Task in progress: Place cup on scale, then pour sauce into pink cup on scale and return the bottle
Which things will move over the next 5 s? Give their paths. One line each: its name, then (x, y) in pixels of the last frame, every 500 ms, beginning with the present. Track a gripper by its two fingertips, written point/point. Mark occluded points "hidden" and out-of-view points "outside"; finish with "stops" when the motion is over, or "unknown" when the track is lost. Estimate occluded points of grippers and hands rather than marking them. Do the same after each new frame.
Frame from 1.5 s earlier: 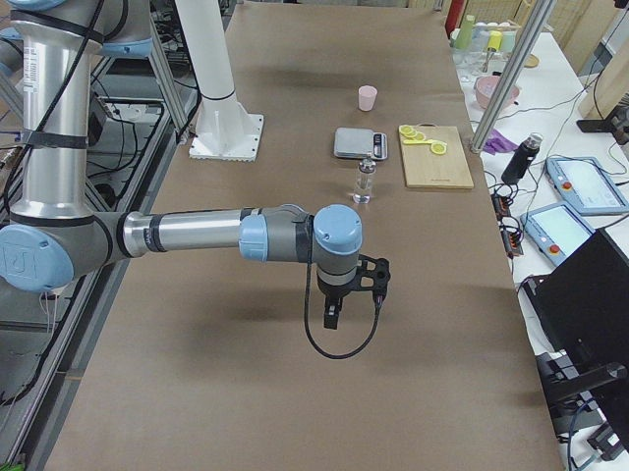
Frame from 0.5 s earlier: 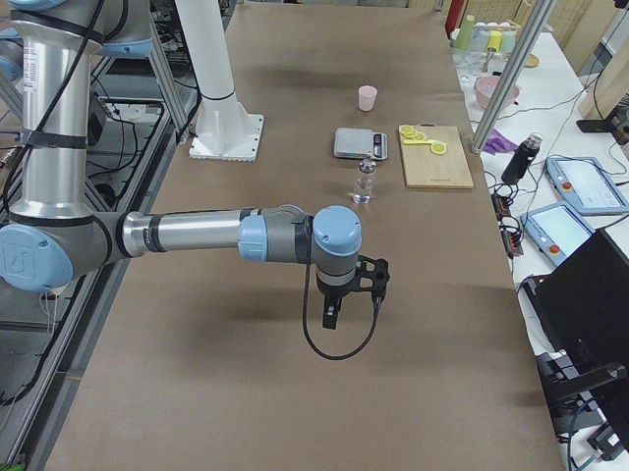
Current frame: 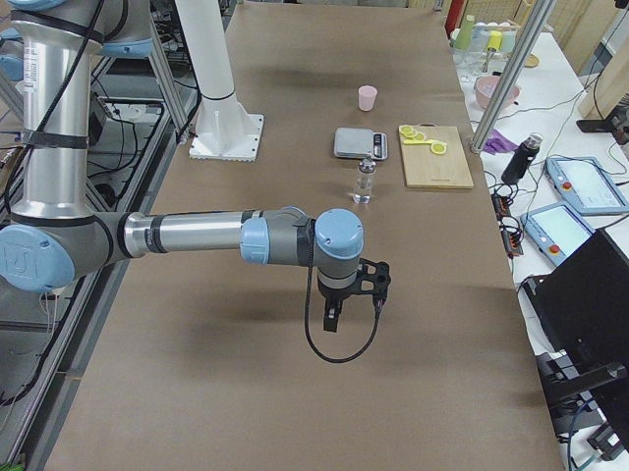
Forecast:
robot's left gripper: outside outside outside outside outside/(373, 5) (367, 33)/(373, 39) (356, 66)/(362, 75) (360, 80)/(366, 89) (362, 86)/(366, 93) (362, 92)/(363, 94) (367, 82)/(367, 82)
robot's right gripper: (338, 289)/(332, 324) (343, 291)/(338, 326) (358, 291)/(353, 326) (359, 289)/(355, 325) (358, 287)/(356, 323) (356, 290)/(354, 325) (355, 290)/(354, 325) (357, 288)/(356, 323) (357, 288)/(356, 323) (357, 289)/(356, 324) (363, 276)/(362, 311)

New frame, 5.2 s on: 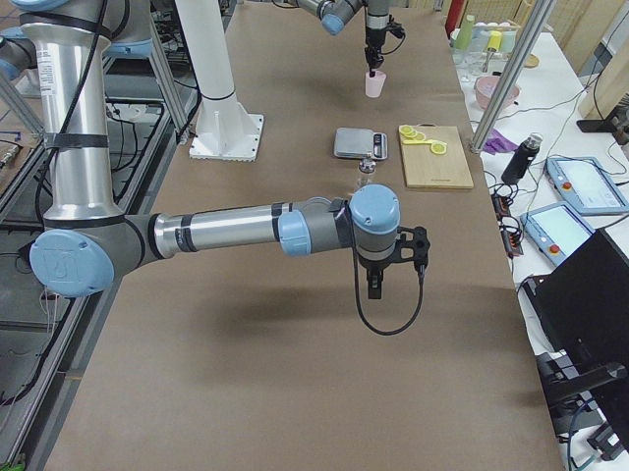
pink plastic cup: (374, 84) (367, 98) (364, 110) (362, 122) (358, 129) stops
robot's left gripper: (370, 79)/(370, 79) (362, 90)/(362, 91) (355, 109)/(355, 109) (356, 119)/(357, 120) (354, 123)/(355, 123) (354, 115)/(359, 120) (361, 86)/(371, 95) (362, 74)/(372, 83) stops
robot's right gripper: (375, 256)/(375, 291) (382, 211)/(385, 242) (381, 172)/(394, 198) (383, 162)/(396, 188) (372, 170)/(384, 194) (371, 161)/(384, 184) (359, 160)/(371, 182) (336, 170)/(346, 189) (329, 170)/(337, 187) (332, 173)/(340, 189) (340, 175)/(349, 191)

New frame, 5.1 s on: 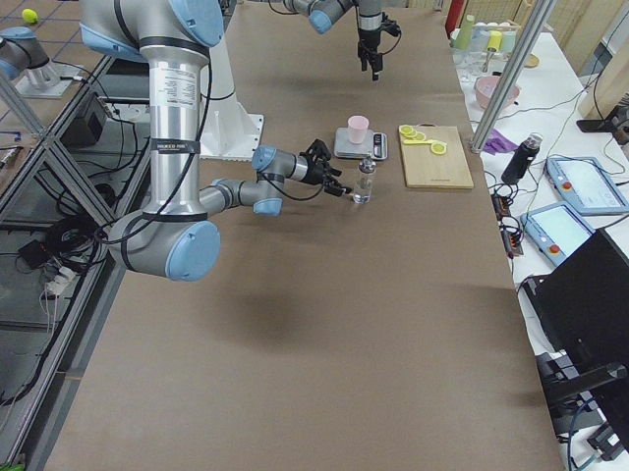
clear glass sauce bottle: (364, 182) (364, 182) (364, 182) (364, 182) (366, 181) (370, 180) (377, 175) (391, 156) (393, 139) (388, 135) (382, 137)
robot's left gripper: (363, 73)/(374, 82) (363, 73)/(373, 82) (363, 73)/(373, 82) (363, 73)/(374, 82) (364, 73)/(374, 82) (364, 73)/(374, 82) (364, 73)/(374, 82) (367, 69)/(376, 78) (376, 50)/(380, 60) (374, 22)/(375, 34) (371, 20)/(372, 32)
robot's right gripper: (342, 175)/(351, 191) (352, 172)/(362, 187) (355, 173)/(366, 188) (359, 173)/(370, 189) (362, 173)/(372, 187) (364, 175)/(371, 186) (376, 172)/(385, 184) (390, 149)/(400, 159) (390, 137)/(401, 143) (385, 135)/(396, 136) (374, 132)/(384, 128)

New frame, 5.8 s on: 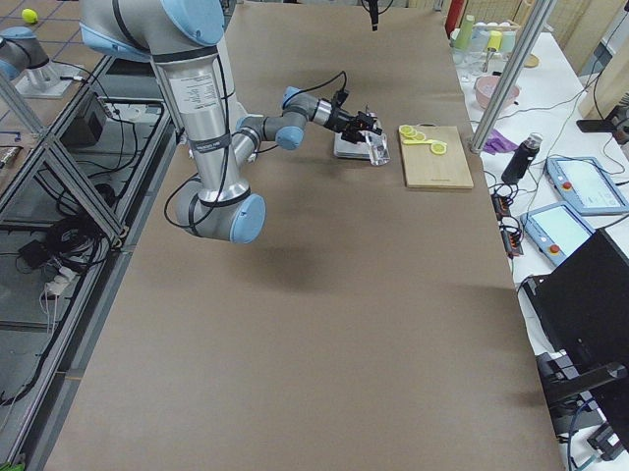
robot's right gripper: (373, 143)/(381, 135) (371, 147)/(379, 135) (369, 145)/(377, 132) (372, 141)/(379, 126) (374, 141)/(380, 126) (374, 139)/(380, 124) (372, 138)/(378, 126) (371, 134)/(378, 125) (376, 133)/(383, 127) (380, 130)/(387, 132) (384, 139)/(388, 146)

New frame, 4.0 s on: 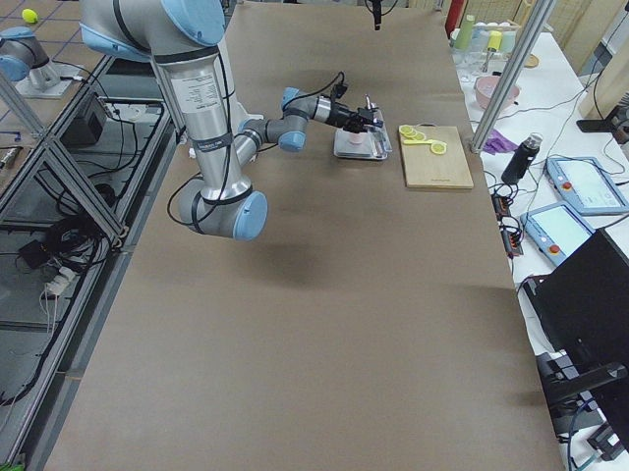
clear glass sauce bottle: (377, 131) (381, 138) (384, 146) (387, 154) (387, 173) (386, 190) (382, 188) (380, 190) (378, 194) stops
robot's right gripper: (375, 133)/(383, 127) (380, 131)/(387, 132) (384, 138)/(388, 146) (389, 150)/(391, 161) (392, 170)/(393, 183) (389, 185)/(389, 197) (386, 182)/(385, 195) (384, 187)/(384, 200) (383, 187)/(383, 201) (379, 181)/(380, 199) (362, 180)/(363, 199)

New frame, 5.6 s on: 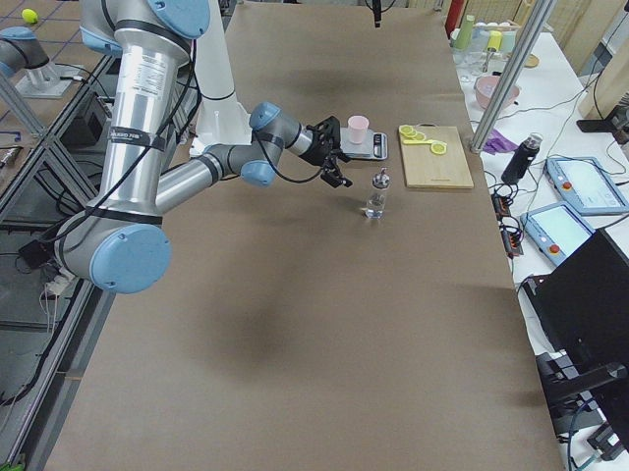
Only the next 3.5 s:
robot's left gripper: (373, 17)/(375, 29) (374, 17)/(375, 29) (374, 17)/(375, 29) (373, 13)/(375, 25) (363, 3)/(365, 12) outside outside outside
robot's right gripper: (350, 163)/(352, 185) (364, 175)/(368, 200) (390, 213)/(400, 242) (385, 253)/(400, 281) (362, 282)/(376, 313) (339, 295)/(346, 330) (338, 299)/(340, 334) (340, 298)/(341, 333)

